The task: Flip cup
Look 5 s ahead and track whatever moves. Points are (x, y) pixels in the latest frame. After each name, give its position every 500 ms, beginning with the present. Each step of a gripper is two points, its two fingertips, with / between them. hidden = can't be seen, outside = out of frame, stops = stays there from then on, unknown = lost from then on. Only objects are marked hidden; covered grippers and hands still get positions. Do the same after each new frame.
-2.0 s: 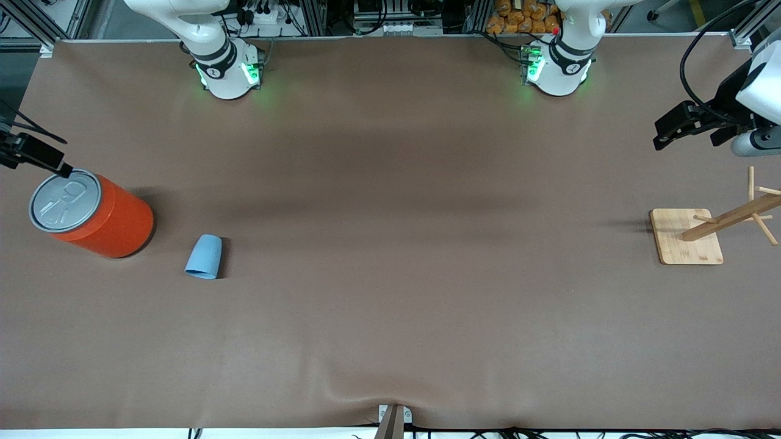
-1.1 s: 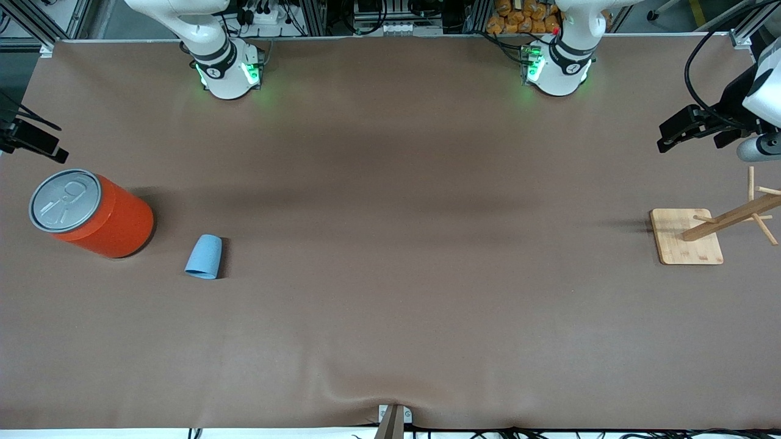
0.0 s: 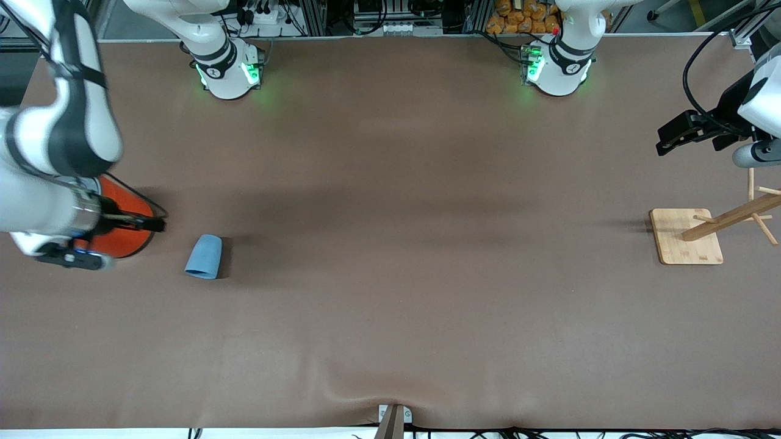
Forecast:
light blue cup: (205, 257) (205, 257) (206, 257) (207, 259) (226, 259) (285, 250) (361, 232) (419, 216) (423, 206) stops
robot's left gripper: (661, 151)/(712, 146) (660, 152)/(711, 147) (659, 152)/(710, 147) (658, 153)/(709, 148) (658, 153)/(709, 148) (659, 153)/(711, 148) (663, 156)/(714, 150) (668, 158)/(719, 152) (664, 159)/(714, 153) (651, 174)/(699, 170) (645, 183)/(693, 179)
robot's right gripper: (124, 220)/(162, 226) (175, 235)/(206, 240) (188, 246)/(220, 248) (190, 255)/(217, 254) (205, 256)/(230, 251) (276, 254)/(299, 238) (351, 237)/(365, 213) (420, 222)/(423, 199) (422, 215)/(423, 193) (421, 214)/(421, 193) (418, 220)/(418, 193)

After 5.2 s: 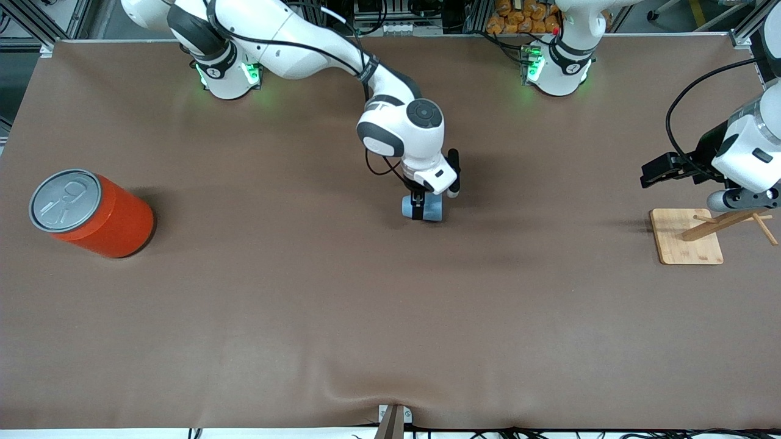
light blue cup: (423, 206) (423, 206) (423, 206) (423, 206) (423, 206) (423, 206) (423, 206) (423, 206) (423, 206) (426, 216) (434, 224)
robot's left gripper: (644, 184)/(692, 180) (642, 185)/(689, 181) (609, 193)/(650, 191) (539, 211)/(570, 209) (487, 219)/(510, 214) (466, 212)/(481, 216) (457, 211)/(466, 217) (441, 207)/(448, 210) (430, 201)/(437, 205) (424, 206)/(424, 206) (430, 221)/(431, 221)
robot's right gripper: (416, 217)/(416, 190) (406, 195)/(410, 163) (327, 225)/(349, 192) (202, 254)/(244, 230) (85, 251)/(137, 248) (52, 206)/(95, 220) (71, 178)/(108, 193) (29, 175)/(70, 187) (17, 164)/(61, 177) stops

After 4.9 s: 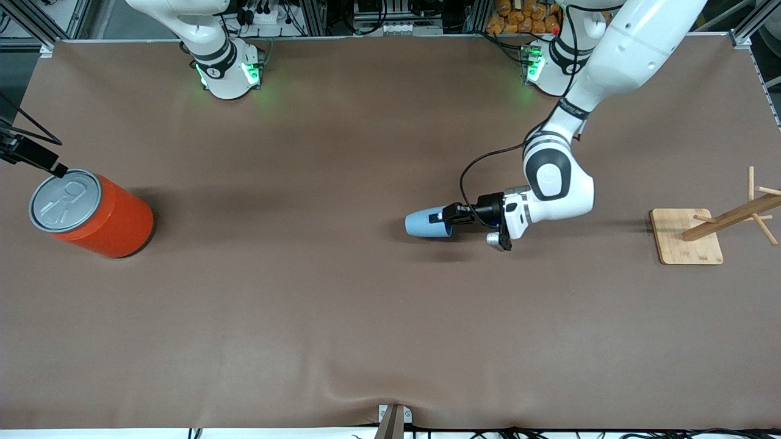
light blue cup: (428, 223) (476, 236) (545, 253) (576, 255) (584, 253) stops
robot's left gripper: (429, 219)/(429, 220) (463, 235)/(464, 235) (540, 254)/(541, 254) (566, 260)/(568, 260) (572, 262)/(574, 260) (579, 266)/(596, 251) (608, 230)/(644, 207) (652, 156)/(706, 148) (650, 155)/(697, 149) (654, 152)/(705, 147) (658, 151)/(709, 146)
robot's right gripper: (20, 160)/(63, 173) (16, 160)/(60, 172) (4, 158)/(49, 171) (10, 150)/(55, 163) (11, 150)/(56, 163) (16, 150)/(62, 160) (16, 150)/(64, 158) (12, 150)/(62, 158) stops

